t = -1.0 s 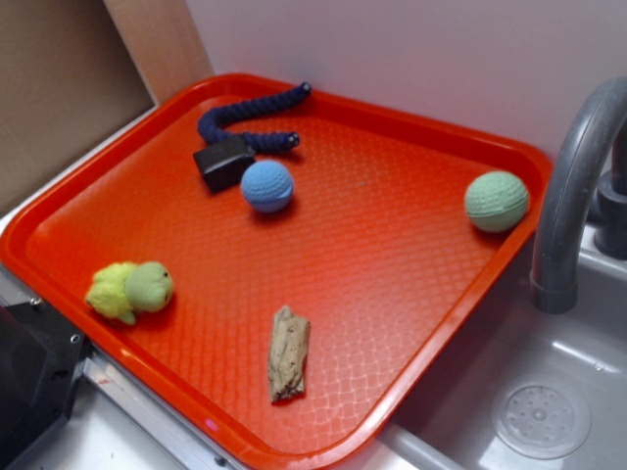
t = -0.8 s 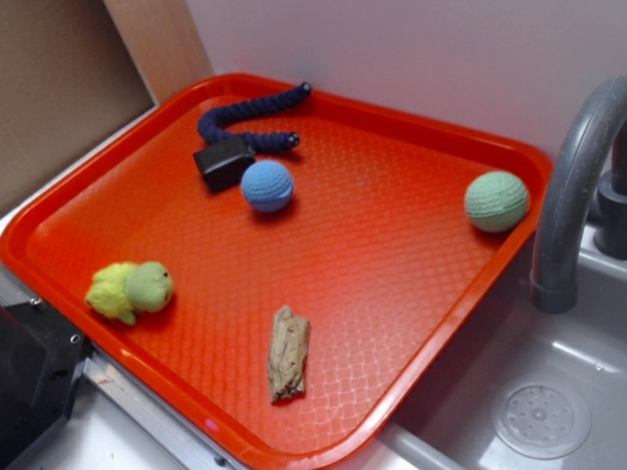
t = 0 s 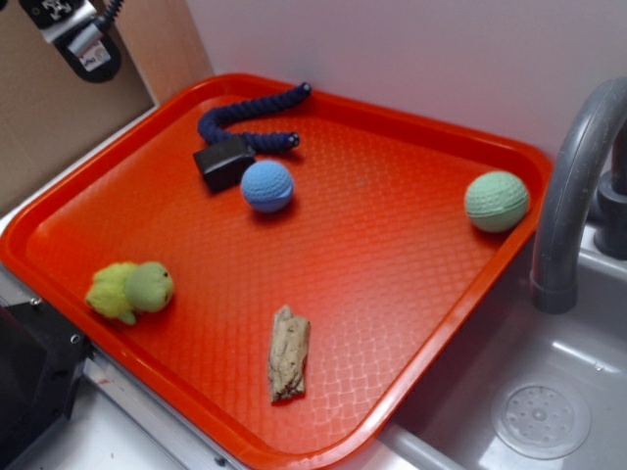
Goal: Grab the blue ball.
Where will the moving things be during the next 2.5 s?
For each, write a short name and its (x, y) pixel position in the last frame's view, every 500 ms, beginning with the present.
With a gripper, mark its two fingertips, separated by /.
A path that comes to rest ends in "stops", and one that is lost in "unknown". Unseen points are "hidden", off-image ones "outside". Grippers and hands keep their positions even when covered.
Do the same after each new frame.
blue ball: (267, 186) (267, 186) (267, 186) (265, 187) (251, 194) (178, 129)
black robot gripper: (102, 74)/(0, 8) (123, 91)/(24, 27) (231, 176)/(142, 124) (287, 214)/(224, 171) (281, 224)/(227, 183) (225, 155)/(155, 108)

